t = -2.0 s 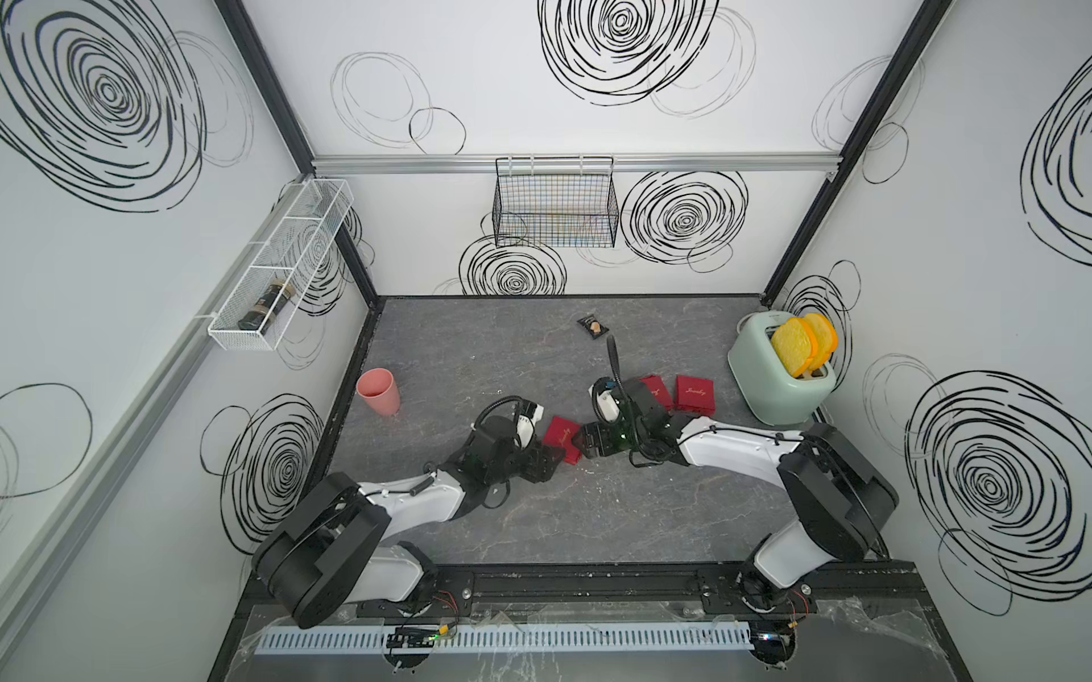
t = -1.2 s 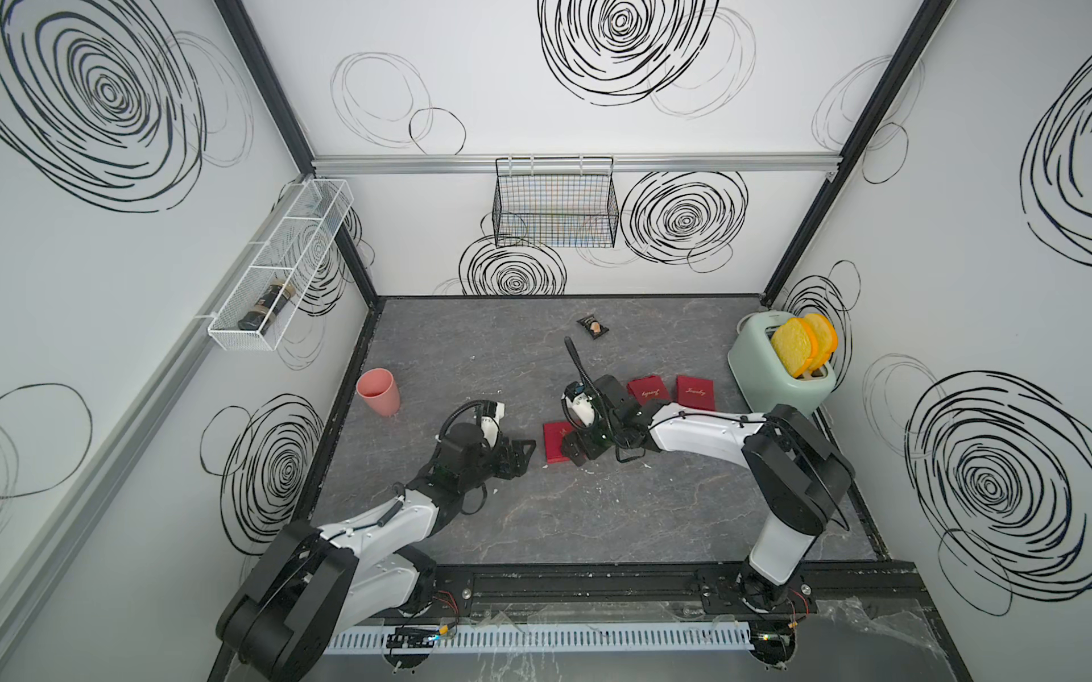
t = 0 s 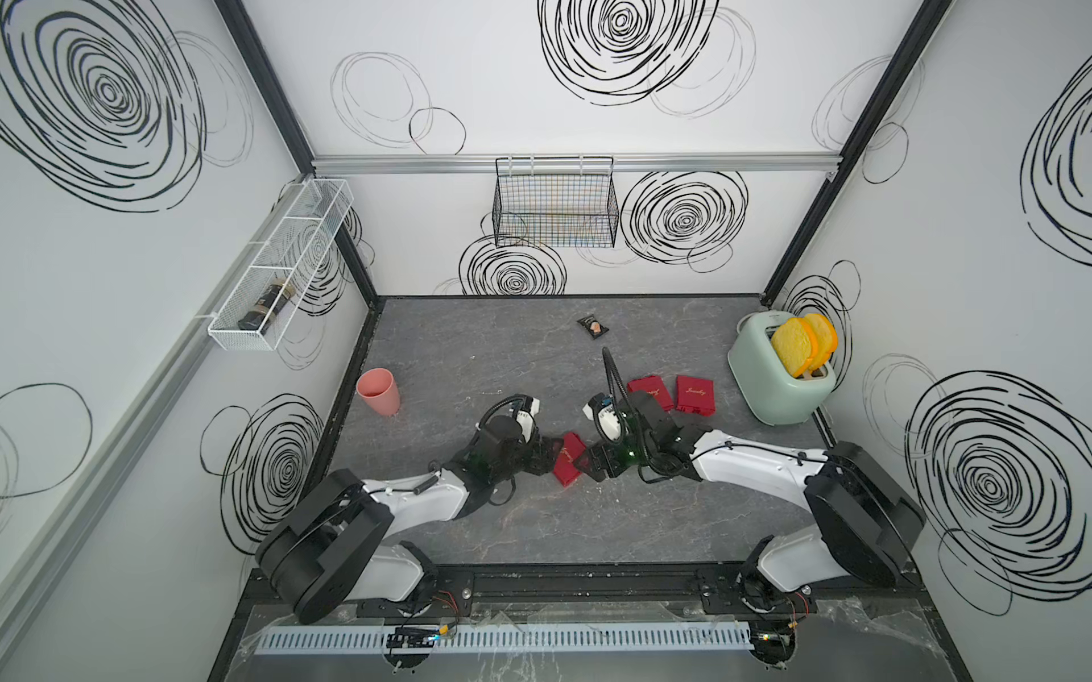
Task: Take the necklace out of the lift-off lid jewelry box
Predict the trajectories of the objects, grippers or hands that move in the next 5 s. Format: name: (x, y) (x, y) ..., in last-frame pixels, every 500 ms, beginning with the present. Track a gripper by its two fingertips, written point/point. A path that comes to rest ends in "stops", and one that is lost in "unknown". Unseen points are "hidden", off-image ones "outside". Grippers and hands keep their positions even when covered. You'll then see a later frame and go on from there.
red jewelry box lid: (570, 457) (568, 457) (561, 459) (576, 468) (590, 478) (599, 486) (599, 488) (599, 488) (599, 488) (599, 488) (603, 468)
red jewelry box base: (570, 459) (568, 459) (561, 460) (576, 470) (590, 480) (599, 487) (599, 489) (599, 489) (599, 489) (599, 489) (602, 471)
left gripper: (560, 438)/(558, 459) (546, 457)/(549, 472) (544, 459)/(551, 472) (553, 451)/(562, 464) (563, 444)/(573, 455) (561, 441)/(571, 449) (551, 444)/(558, 449) (551, 445)/(558, 451) (551, 445)/(558, 452) (550, 446)/(557, 453) (542, 445)/(561, 459)
right gripper: (585, 448)/(578, 467) (585, 452)/(578, 469) (580, 467)/(572, 486) (589, 476)/(588, 498) (598, 484)/(604, 511) (597, 489)/(609, 517) (587, 489)/(603, 514) (587, 488)/(605, 513) (587, 488)/(606, 515) (588, 486)/(606, 512) (595, 467)/(612, 491)

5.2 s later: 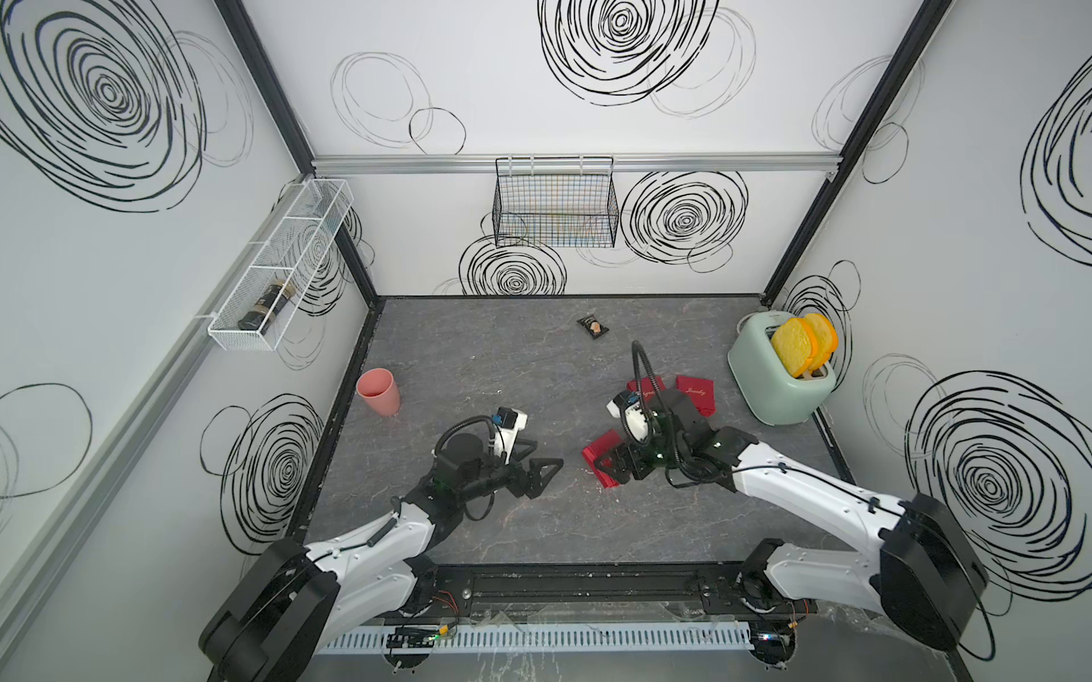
red jewelry box lid: (606, 457) (607, 454) (609, 456) (608, 460) (606, 464) (607, 461) (629, 442) (643, 450) (647, 459) stops
red jewelry box base: (604, 460) (602, 457) (604, 458) (602, 462) (600, 467) (600, 466) (591, 465) (588, 469) (590, 475) (595, 483) (601, 493)
left gripper: (537, 443)/(563, 462) (577, 455)/(589, 484) (587, 461)/(596, 487) (589, 458)/(598, 485) (589, 452)/(599, 482) (586, 447)/(598, 478) (577, 446)/(590, 478) (573, 449)/(588, 481) (575, 453)/(589, 488) (582, 457)/(594, 496) (589, 467)/(599, 506)
right gripper: (599, 457)/(616, 479) (616, 436)/(606, 462) (616, 435)/(609, 463) (613, 437)/(608, 467) (609, 440)/(606, 472) (613, 439)/(610, 470) (624, 431)/(628, 455) (631, 441)/(637, 464) (630, 447)/(631, 467) (621, 448)/(619, 460) (609, 472)/(607, 484)

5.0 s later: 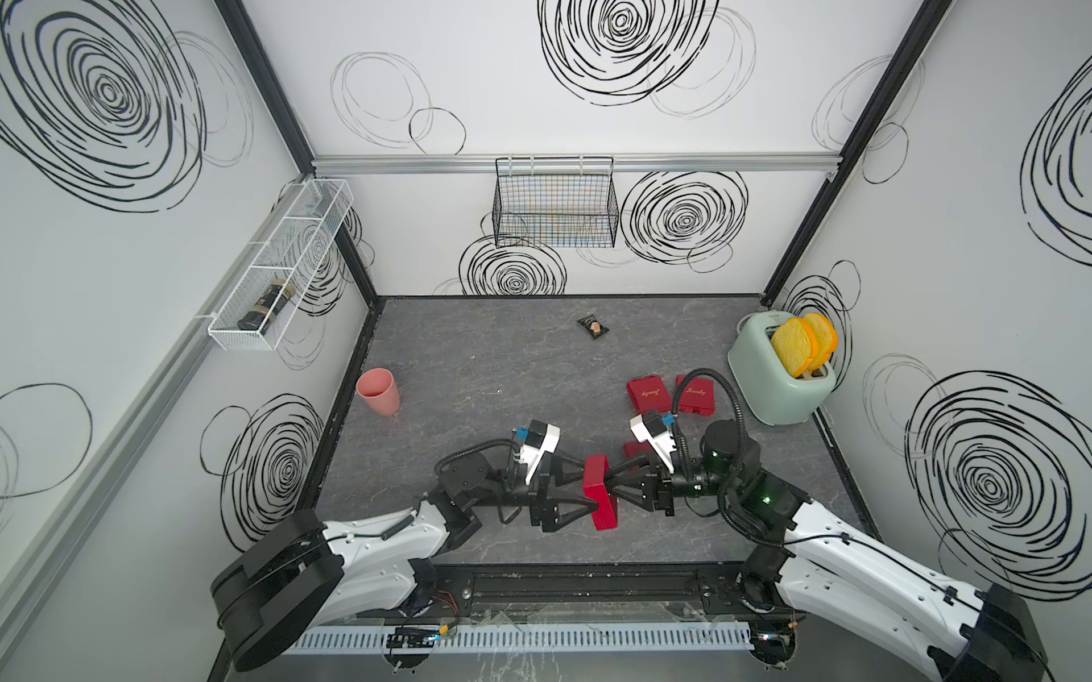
black foam insert: hidden (608, 493) (609, 492) (607, 483) (601, 473) (594, 478) stops
left gripper: (589, 467)/(599, 506) (590, 469)/(599, 510) (590, 468)/(601, 509) (581, 459)/(595, 500) (546, 450)/(574, 477) (533, 453)/(564, 474) (530, 454)/(560, 474) (529, 455)/(559, 476) stops
right gripper: (609, 472)/(607, 484) (615, 460)/(613, 472) (611, 466)/(609, 475) (612, 464)/(611, 470) (612, 458)/(616, 469) (603, 466)/(610, 483) (590, 471)/(604, 493) (581, 473)/(598, 496) (577, 472)/(593, 495) (573, 472)/(587, 493) (571, 468)/(583, 487)

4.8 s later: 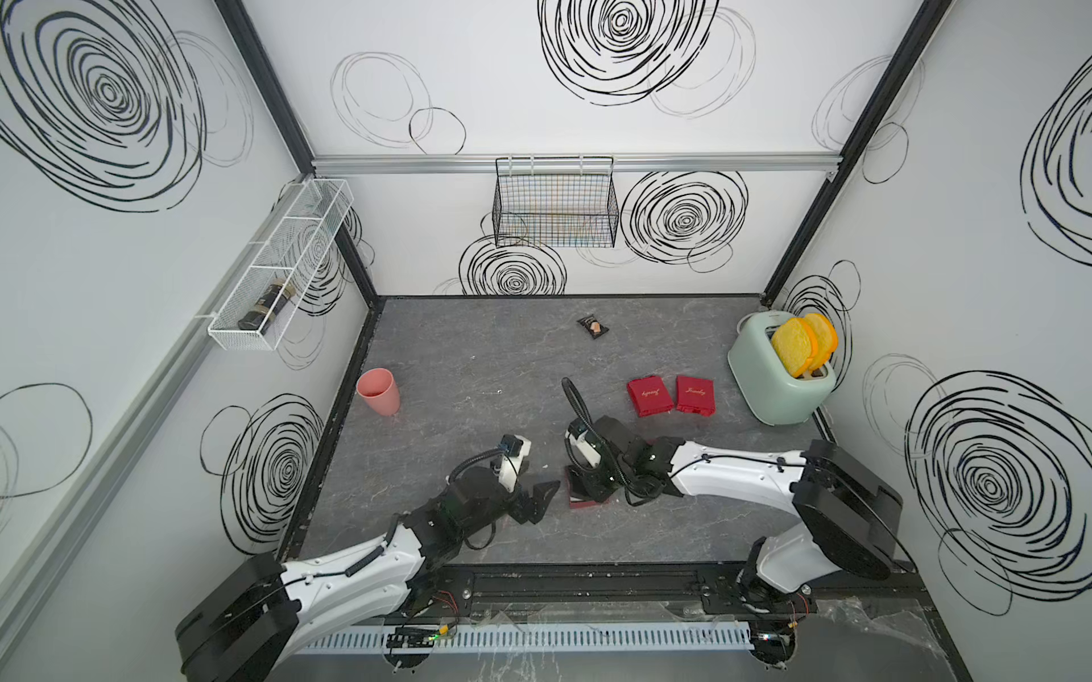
black foam insert: (587, 481) (589, 470) (589, 464) (586, 464) (589, 460) (587, 450) (584, 444) (587, 450) (589, 456) stops
left gripper: (531, 460)/(560, 483) (542, 463)/(569, 483) (556, 465)/(577, 482) (570, 469)/(581, 480) (576, 470)/(583, 478) (575, 465)/(578, 471) (571, 461)/(572, 466) (572, 467)/(572, 472) (573, 473)/(573, 478) stops
right gripper: (570, 472)/(584, 491) (574, 459)/(582, 479) (575, 453)/(581, 473) (573, 454)/(582, 475) (577, 450)/(588, 473) (599, 447)/(598, 468) (619, 447)/(611, 463) (617, 452)/(610, 469) (612, 458)/(607, 472) stops

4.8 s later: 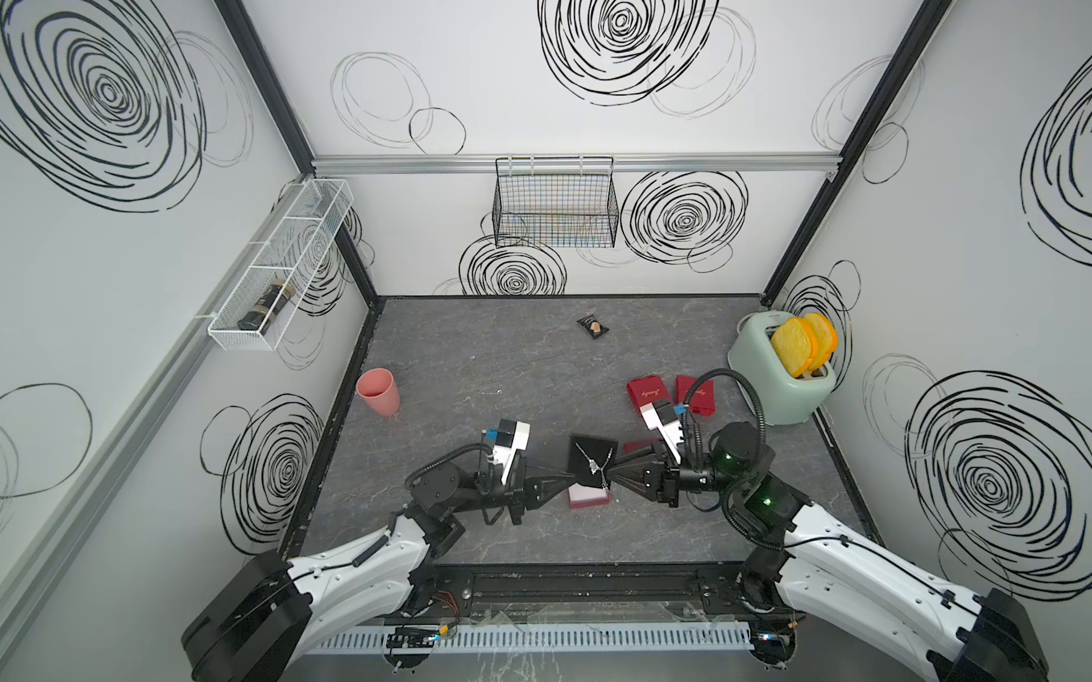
black foam insert: (590, 460) (592, 455) (590, 467) (587, 478) (585, 489) (587, 495) (590, 500) (581, 521) (566, 545) (570, 530) (588, 493)
silver necklace: (592, 460) (592, 459) (590, 470) (587, 482) (585, 492) (582, 492) (579, 483) (574, 467) (563, 441) (543, 419) (521, 410)
left gripper: (575, 476)/(575, 481) (570, 467)/(577, 489) (567, 466)/(572, 490) (564, 464)/(567, 491) (561, 473)/(563, 486) (560, 462)/(561, 468) (560, 441)/(562, 446) (561, 422)/(563, 427) (561, 387)/(562, 392) (545, 378)/(547, 383) (515, 394)/(515, 401)
right gripper: (609, 467)/(607, 474) (613, 462)/(611, 469) (611, 471)/(609, 477) (609, 479)/(606, 486) (606, 489)/(602, 494) (607, 496)/(604, 501) (610, 502)/(608, 507) (602, 520)/(598, 525) (588, 541)/(585, 546) (591, 528)/(588, 534) (607, 495)/(604, 501)

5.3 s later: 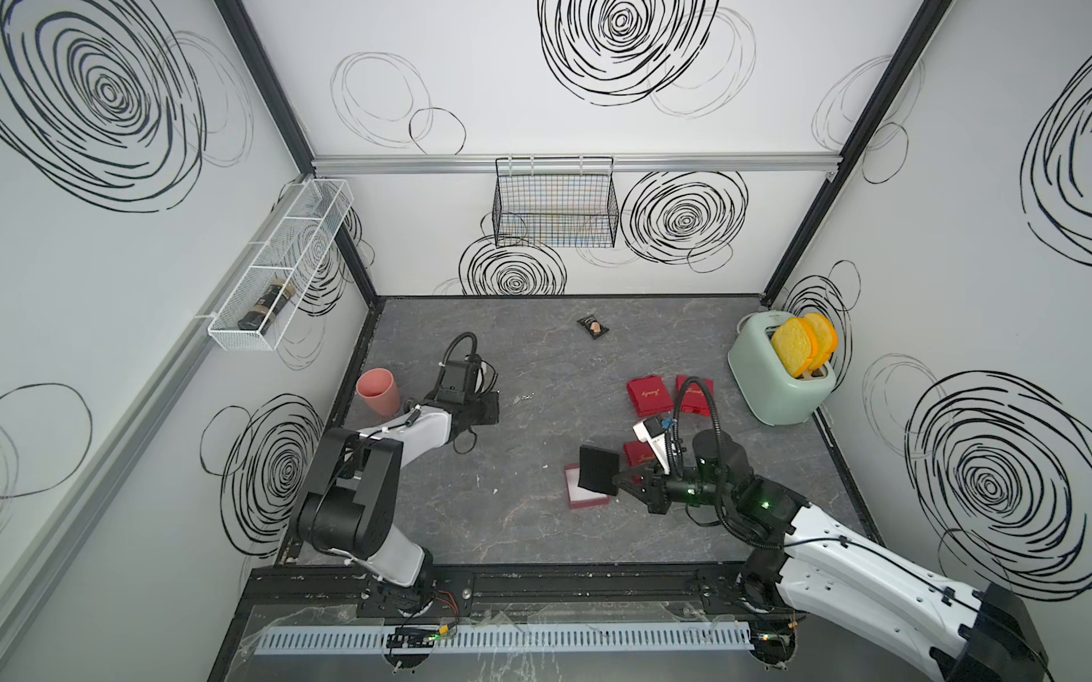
black foam insert: (599, 471) (595, 471) (594, 471) (590, 479) (590, 485) (590, 490) (591, 491) (593, 487) stops
left gripper: (497, 404)/(497, 411) (474, 414)/(476, 421) (467, 406)/(473, 426) (528, 442)/(547, 453) (548, 474)/(563, 489) (556, 478)/(567, 492) (563, 483)/(572, 497) (567, 490)/(577, 505) (563, 484)/(573, 500) (544, 474)/(558, 488) (536, 472)/(551, 486)
right gripper: (616, 476)/(614, 481) (611, 476)/(609, 481) (609, 474)/(607, 479) (607, 480)/(606, 486) (607, 484)/(606, 489) (607, 486)/(606, 491) (607, 485)/(606, 491) (606, 477)/(607, 487) (596, 468)/(605, 483) (597, 464)/(609, 484) (584, 471)/(601, 491)

